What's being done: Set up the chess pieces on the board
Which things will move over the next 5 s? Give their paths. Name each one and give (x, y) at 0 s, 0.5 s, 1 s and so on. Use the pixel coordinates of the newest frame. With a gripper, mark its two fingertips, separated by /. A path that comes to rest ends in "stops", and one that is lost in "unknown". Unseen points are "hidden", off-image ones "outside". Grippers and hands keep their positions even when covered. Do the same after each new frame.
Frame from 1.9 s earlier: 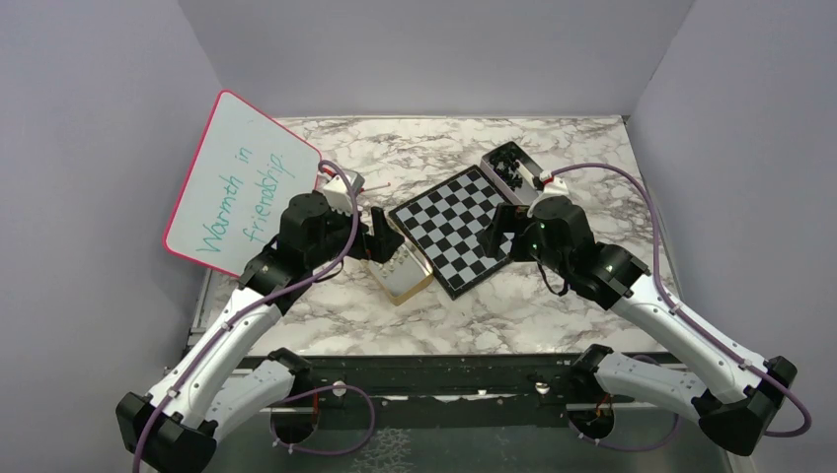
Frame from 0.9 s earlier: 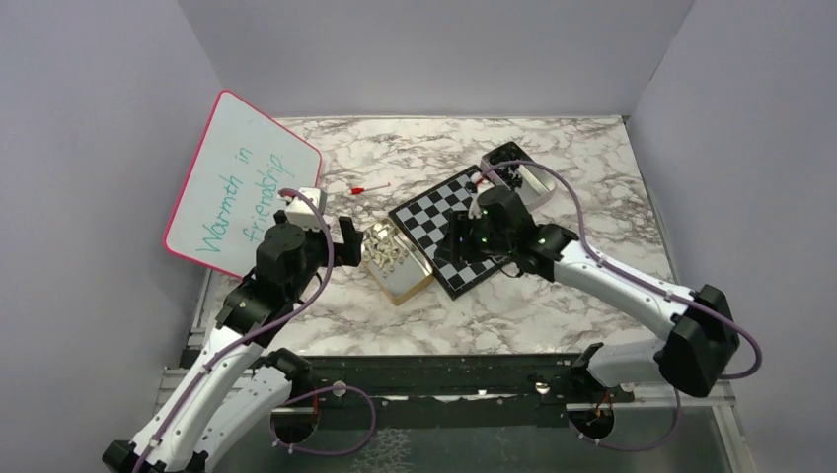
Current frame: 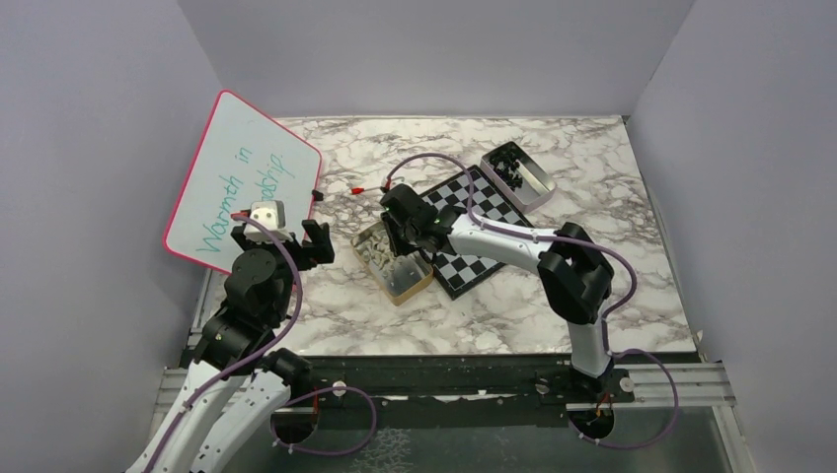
robot's left gripper: (281, 227)/(325, 223) (276, 227)/(320, 223) (274, 228)/(319, 223) (274, 228)/(319, 223) (294, 228)/(337, 227) (315, 230)/(356, 235) stops
robot's right gripper: (392, 248)/(399, 245) (395, 254)/(401, 251) (397, 257)/(401, 255) (397, 254)/(399, 253) (409, 224)/(411, 223) (500, 218)/(502, 218) (519, 215)/(522, 215) stops

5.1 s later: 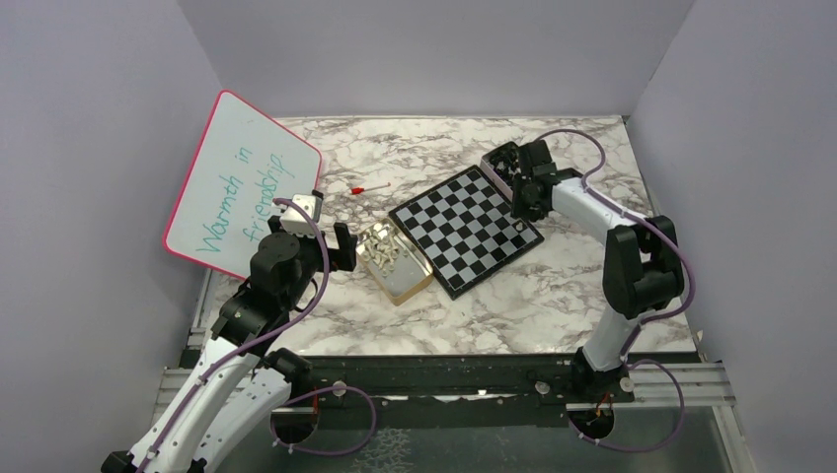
robot's left gripper: (314, 230)/(355, 235) (313, 230)/(355, 235) (296, 228)/(339, 229) (290, 228)/(334, 228) (288, 228)/(331, 228) (287, 229)/(331, 228) (287, 229)/(331, 228) (287, 229)/(331, 228) (293, 230)/(336, 230) stops
robot's right gripper: (517, 216)/(527, 217) (494, 206)/(505, 206) (420, 242)/(427, 240) (388, 247)/(396, 245) (387, 259)/(394, 256) (388, 263)/(394, 260) (389, 263)/(393, 261) (390, 259)/(392, 258) (414, 234)/(417, 234) (489, 223)/(492, 223) (508, 219)/(511, 219)

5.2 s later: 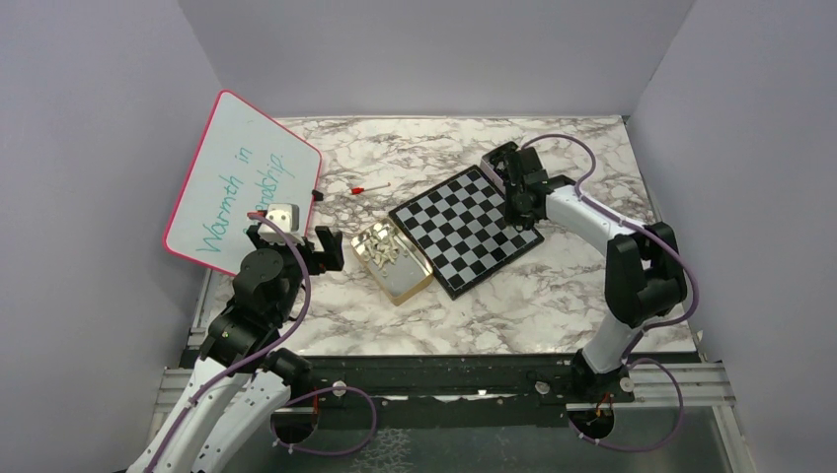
robot's right gripper: (509, 222)/(512, 222) (510, 227)/(513, 227) (508, 229)/(516, 230) (505, 225)/(515, 226) (465, 226)/(475, 225) (402, 240)/(411, 237) (388, 247)/(396, 244) (387, 254)/(395, 251) (392, 254)/(395, 253) (394, 251)/(396, 251) (413, 237)/(415, 236)

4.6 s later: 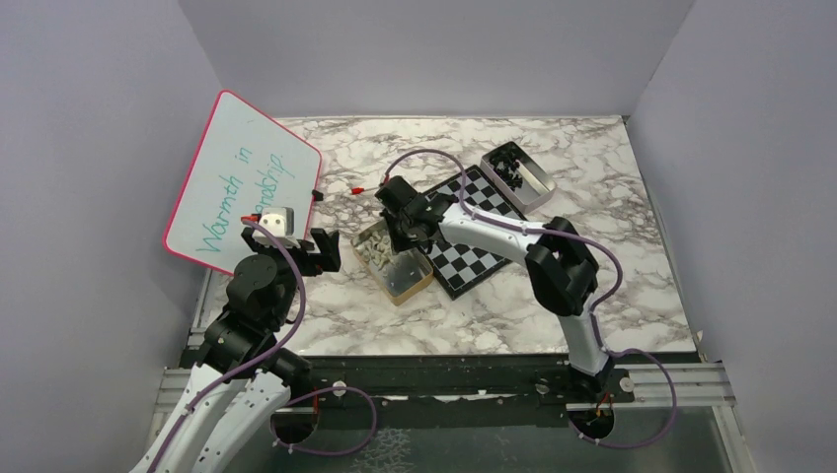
robot's right gripper: (394, 248)/(397, 248) (424, 234)/(426, 234) (487, 224)/(490, 224) (497, 229)/(500, 229) (501, 233)/(504, 233) (500, 234)/(504, 234) (499, 235)/(503, 235) (497, 236)/(505, 236) (490, 219)/(499, 219) (439, 233)/(448, 232) (399, 250)/(408, 247)

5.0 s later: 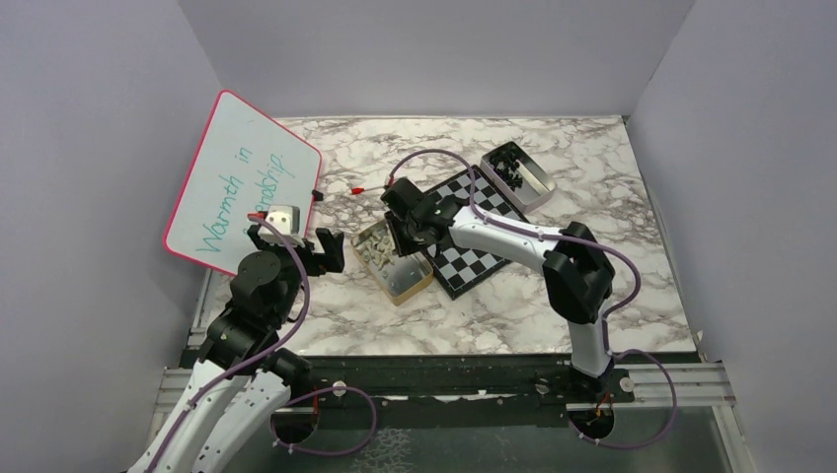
robot's right gripper: (399, 250)/(408, 247) (398, 246)/(407, 243) (398, 248)/(407, 244) (399, 249)/(407, 245) (402, 249)/(406, 247) (403, 246)/(405, 245) (421, 233)/(422, 232) (475, 227)/(477, 227) (489, 237)/(491, 237) stops

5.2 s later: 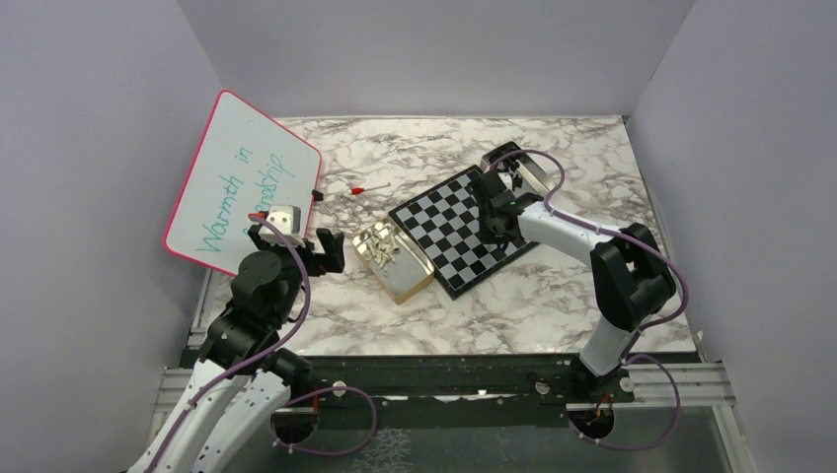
robot's right gripper: (489, 239)/(492, 239) (489, 239)/(492, 239) (488, 239)/(493, 239) (488, 241)/(493, 241) (488, 242)/(493, 242) (488, 240)/(496, 239) (463, 222)/(471, 222) (390, 234)/(398, 232) (381, 234)/(389, 231) stops

